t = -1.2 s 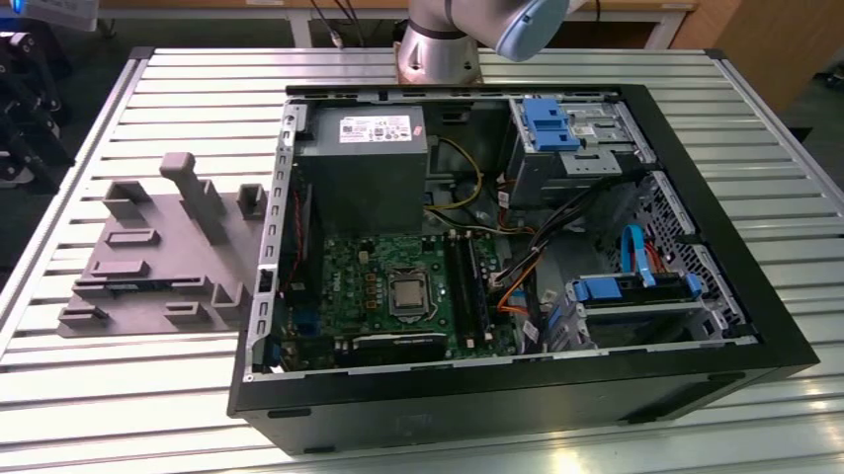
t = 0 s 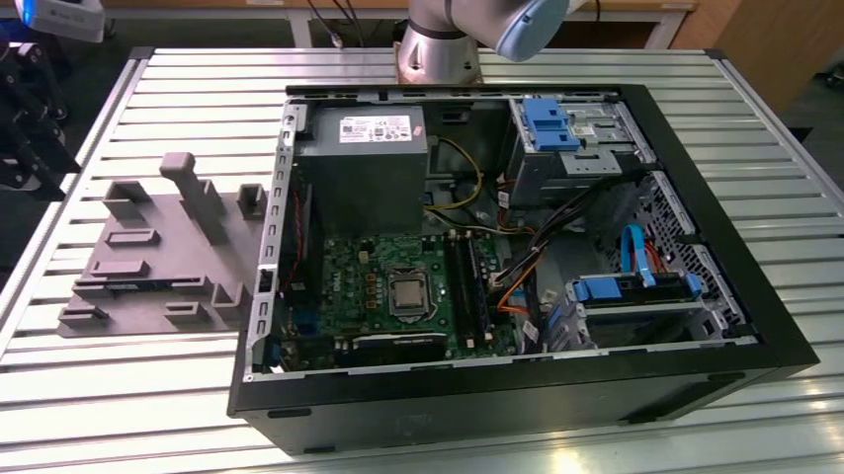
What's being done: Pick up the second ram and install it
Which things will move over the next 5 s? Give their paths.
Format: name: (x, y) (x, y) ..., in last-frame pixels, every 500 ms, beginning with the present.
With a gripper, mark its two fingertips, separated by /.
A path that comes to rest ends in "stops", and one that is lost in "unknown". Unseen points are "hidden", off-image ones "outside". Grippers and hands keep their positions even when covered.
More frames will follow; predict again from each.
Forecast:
gripper: (74, 183)/(62, 209) (76, 184)/(63, 211) (79, 189)/(66, 215) (82, 197)/(70, 224) (87, 205)/(75, 231) (92, 212)/(81, 238) (97, 218)/(86, 244) (101, 224)/(90, 250) (105, 231)/(94, 257) (109, 237)/(99, 262) (114, 242)/(104, 268)

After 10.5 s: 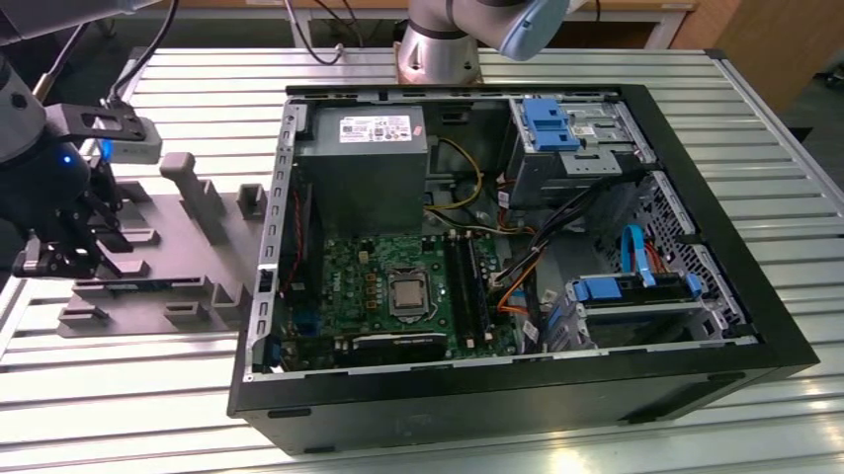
gripper: (128, 258)/(119, 283) (130, 260)/(121, 285) (132, 262)/(123, 287) (132, 263)/(123, 287) (130, 263)/(121, 288) (129, 263)/(120, 288) (129, 263)/(120, 288) (131, 266)/(123, 291) (135, 270)/(127, 294) (138, 274)/(130, 298) (141, 277)/(133, 301)

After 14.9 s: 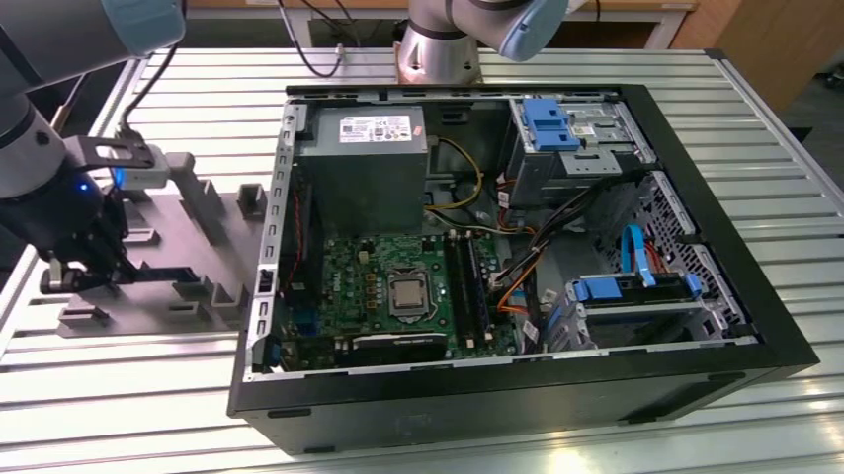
RAM stick: (133, 275) (132, 274) (131, 273) (131, 271) (129, 270) (128, 268) (127, 266) (125, 264) stops
gripper: (133, 282)/(132, 285) (132, 281)/(131, 284) (130, 279)/(129, 283) (129, 278)/(128, 281) (127, 276)/(126, 280) (126, 275)/(124, 278) (124, 273)/(123, 277) (122, 272)/(121, 275) stops

